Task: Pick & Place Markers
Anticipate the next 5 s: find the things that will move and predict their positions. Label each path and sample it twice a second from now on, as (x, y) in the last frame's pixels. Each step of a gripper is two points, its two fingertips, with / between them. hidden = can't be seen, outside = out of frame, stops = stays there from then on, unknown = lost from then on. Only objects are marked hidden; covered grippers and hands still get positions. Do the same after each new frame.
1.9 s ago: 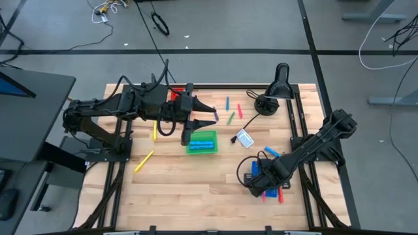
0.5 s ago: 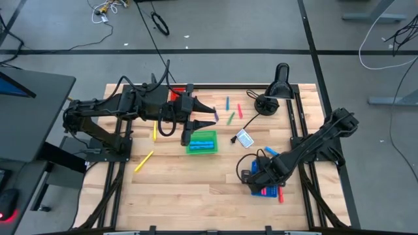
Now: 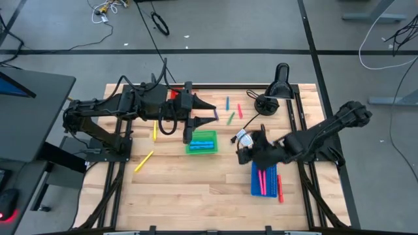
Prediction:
robot's left gripper: (216, 108)/(217, 119) (216, 106)/(217, 117) (211, 100)/(214, 109) (186, 100)/(190, 107) (162, 113)/(167, 120) (148, 123)/(153, 128) (147, 126)/(153, 130) (141, 134)/(147, 139) (141, 140)/(147, 144) (143, 147)/(149, 152) (147, 152)/(152, 156)
robot's right gripper: (236, 151)/(241, 150) (223, 136)/(226, 132) (220, 128)/(220, 121) (222, 124)/(222, 115) stops

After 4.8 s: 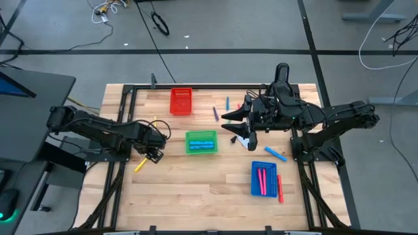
yellow pen: (144, 161) (144, 161) (144, 162) (151, 158) (163, 142) (173, 119) (186, 115) (196, 110) (206, 111) (215, 115) (217, 116)
robot's left gripper: (146, 152)/(151, 156) (148, 153)/(153, 157) (151, 156)/(151, 156) (158, 151)/(158, 152) (173, 136)/(173, 136) (180, 115)/(180, 116) (186, 107)/(186, 108) (201, 115)/(201, 116) (213, 123)/(212, 124) (222, 132)/(222, 133) (222, 131)/(221, 131)
robot's right gripper: (222, 125)/(221, 117) (221, 124)/(221, 116) (221, 124)/(221, 116) (222, 125)/(221, 118) (222, 127)/(221, 121) (224, 131)/(222, 126) (224, 128)/(222, 124) (224, 123)/(221, 122) (225, 108)/(220, 114) (218, 110)/(213, 117) (214, 116)/(212, 119)

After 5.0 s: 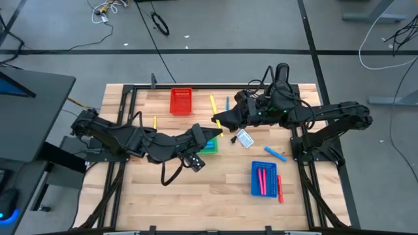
yellow pen: (217, 116) (220, 113) (222, 110) (227, 113) (236, 126) (245, 139) (255, 159) (276, 168) (275, 171) hidden hidden
robot's left gripper: (222, 131)/(221, 131) (221, 129)/(221, 131) (212, 117)/(214, 127) (206, 108)/(210, 120) stops
robot's right gripper: (214, 116)/(212, 119) (213, 117)/(213, 118) (219, 111)/(218, 111) (221, 117)/(221, 116) (233, 121)/(233, 121) (241, 134)/(242, 134) (251, 162)/(251, 162) (273, 171)/(274, 171) (274, 175)/(275, 175) (270, 183)/(271, 183) (268, 186)/(269, 186)

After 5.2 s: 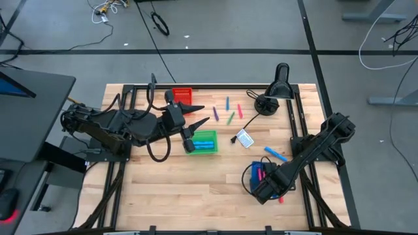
robot's left gripper: (205, 107)/(209, 117) (205, 107)/(209, 117) (205, 106)/(209, 117) (205, 106)/(209, 117) (205, 107)/(210, 117) (196, 102)/(203, 113) (167, 91)/(178, 98) (145, 91)/(158, 95) (139, 87)/(153, 89) (134, 84)/(148, 84) (139, 105)/(152, 104)
robot's right gripper: (267, 188)/(270, 188) (262, 190)/(270, 189) (256, 172)/(261, 171) (241, 153)/(245, 150) (221, 133)/(222, 128) (222, 129)/(221, 124) (222, 134)/(221, 128) (222, 136)/(221, 129) (224, 144)/(221, 133) stops

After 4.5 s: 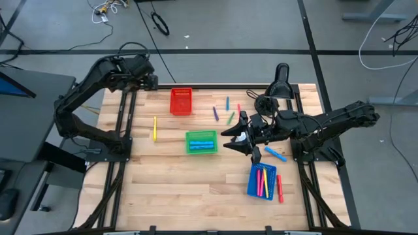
yellow pen: (155, 129) (155, 129) (155, 129) (155, 129) (155, 129) (158, 128) (163, 128) (171, 120) (184, 106) (187, 94) (209, 99)
robot's left gripper: (134, 84)/(148, 84) (139, 105)/(152, 104) (146, 119)/(157, 117) (150, 125)/(161, 123) (153, 125)/(163, 124) (159, 125)/(162, 125) (163, 124)/(164, 124) (173, 117)/(173, 117) (188, 102)/(189, 103) (192, 89)/(192, 90) (207, 100)/(207, 101)
robot's right gripper: (223, 145)/(221, 135) (223, 145)/(221, 135) (223, 145)/(221, 135) (222, 144)/(220, 134) (222, 145)/(220, 134) (222, 144)/(220, 134) (222, 144)/(220, 134) (222, 142)/(220, 134) (223, 138)/(220, 134) (223, 133)/(220, 132) (230, 122)/(222, 130)

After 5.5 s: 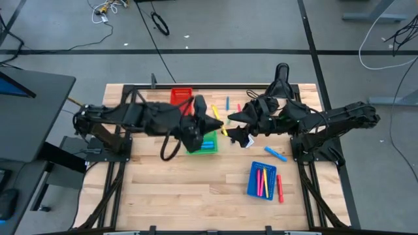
yellow pen: (220, 121) (224, 127) (227, 133) hidden hidden hidden (221, 149) stops
robot's left gripper: (222, 125)/(222, 126) (230, 136)/(229, 137) (230, 138)/(230, 139) (229, 136)/(229, 137) (229, 141)/(228, 141) (229, 145)/(229, 145) (229, 144)/(228, 144) (228, 138)/(228, 138) (223, 137)/(224, 145) (221, 137)/(223, 146) (221, 145)/(223, 154)
robot's right gripper: (228, 117)/(221, 131) (225, 115)/(220, 129) (223, 122)/(222, 127) (222, 124)/(222, 124) (225, 126)/(223, 129) (224, 129)/(221, 137) (224, 130)/(221, 136) (224, 138)/(220, 137) (224, 147)/(226, 142) (227, 146)/(232, 142) (223, 152)/(229, 149)

